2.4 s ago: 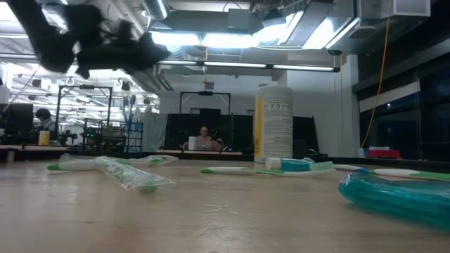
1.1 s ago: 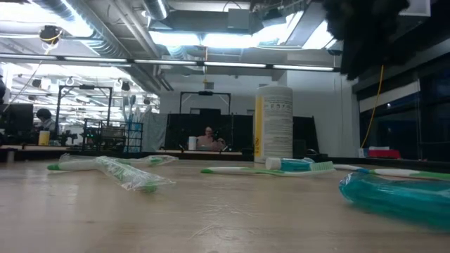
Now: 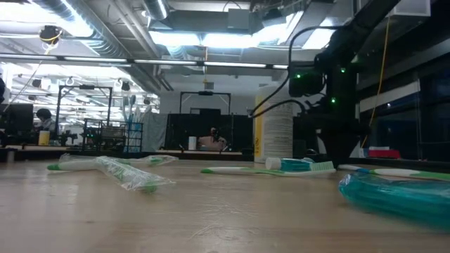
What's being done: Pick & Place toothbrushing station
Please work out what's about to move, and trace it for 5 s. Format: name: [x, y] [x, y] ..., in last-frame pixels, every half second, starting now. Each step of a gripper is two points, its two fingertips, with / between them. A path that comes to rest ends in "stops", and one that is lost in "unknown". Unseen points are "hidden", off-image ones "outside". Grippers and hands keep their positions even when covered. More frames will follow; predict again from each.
blue and white toothbrush: [360, 169] [318, 151] [293, 152] [271, 159] [263, 162] [263, 162] [263, 162] [258, 162] hidden hidden hidden
robot's right gripper: [338, 171]/[343, 171] [324, 153]/[324, 153] [285, 51]/[285, 51] [277, 84]/[282, 91] [278, 117]/[282, 121] [280, 142]/[284, 144] [276, 144]/[280, 146] [276, 155]/[280, 157] [274, 161]/[276, 161] [240, 91]/[242, 93] outside/[234, 3]

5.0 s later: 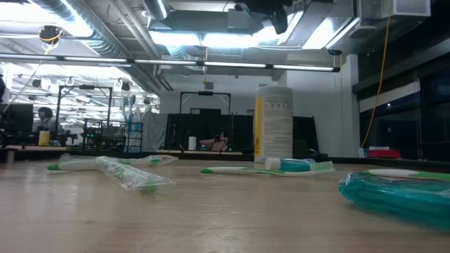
robot's left gripper: outside outside outside outside outside outside [169, 2]/[169, 1] [147, 23]/[147, 23] [147, 72]/[149, 70] [162, 135]/[161, 135] [168, 144]/[166, 143]
robot's right gripper: outside/[234, 3] outside outside outside outside outside outside outside outside outside outside

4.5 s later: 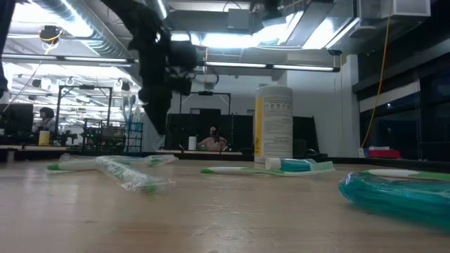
blue and white toothbrush: [135, 159] [135, 159] [135, 159] [135, 159] [138, 152] [144, 103] [147, 86] [136, 96] [132, 110] [133, 117] [135, 119]
robot's left gripper: [162, 135]/[161, 135] [168, 144]/[166, 143] [162, 156]/[160, 156] [166, 162]/[165, 162] [167, 159]/[167, 159] [182, 83]/[182, 82] [159, 56]/[159, 56] [139, 67]/[140, 67] [132, 87]/[133, 86] [137, 96]/[138, 96] [139, 105]/[139, 105]

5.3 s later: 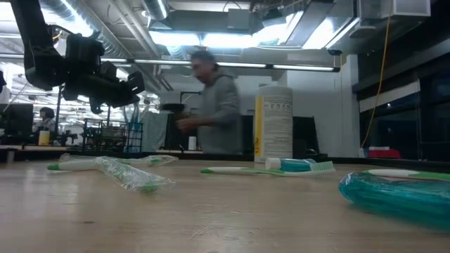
robot's left gripper: [136, 106]/[137, 106] [137, 98]/[145, 94] [146, 54]/[150, 45] [181, 5]/outside [148, 35]/[150, 25] [155, 24]/[156, 15] [137, 18]/[138, 8] [115, 29]/[116, 22] [100, 42]/[100, 32] [96, 34]/[97, 23] [95, 32]/[96, 21]
robot's right gripper: outside outside outside outside [318, 32]/[320, 41] [304, 103]/[304, 109] [260, 110]/[261, 114] [242, 91]/[244, 93] [281, 123]/[281, 124] [309, 152]/[308, 154] [293, 147]/[292, 148]

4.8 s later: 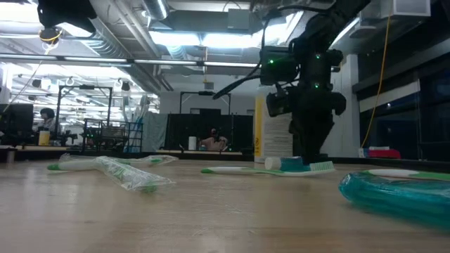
small teal mouthwash bottle: [289, 164] [286, 164] [285, 164] [285, 164] [272, 138] [228, 42] [214, 2] [214, 2] [213, 3] [211, 3] [202, 3]
robot's left gripper: [94, 32]/[95, 21] [97, 31]/[99, 19] [100, 28]/[102, 15] [101, 26]/[103, 13] [103, 27]/[104, 15] [144, 3]/outside outside outside outside outside outside
robot's right gripper: [308, 160]/[306, 162] [287, 139]/[283, 140] [307, 158]/[295, 158] [300, 170]/[292, 169] [284, 146]/[283, 148] [226, 33]/[226, 39] outside/[209, 3] outside/[208, 4] outside/[208, 5] outside/[205, 1] outside

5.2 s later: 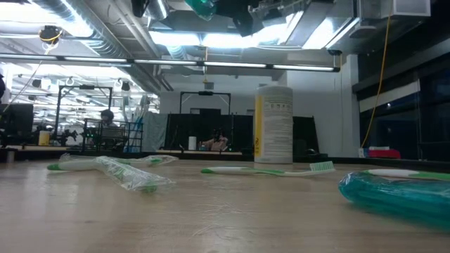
small teal mouthwash bottle: [199, 3] [176, 16] [151, 35] [122, 58] [109, 78] [110, 86] [112, 91] [114, 100] [118, 110] [122, 121] [122, 121]
robot's left gripper: outside [168, 10]/[171, 4] [140, 25]/[145, 21] [114, 49]/[120, 47] [99, 68]/[106, 67] [106, 80]/[113, 80] [108, 81]/[115, 81] [111, 89]/[118, 90] [110, 90]/[117, 91] [113, 90]/[130, 91] [107, 92]/[123, 93]

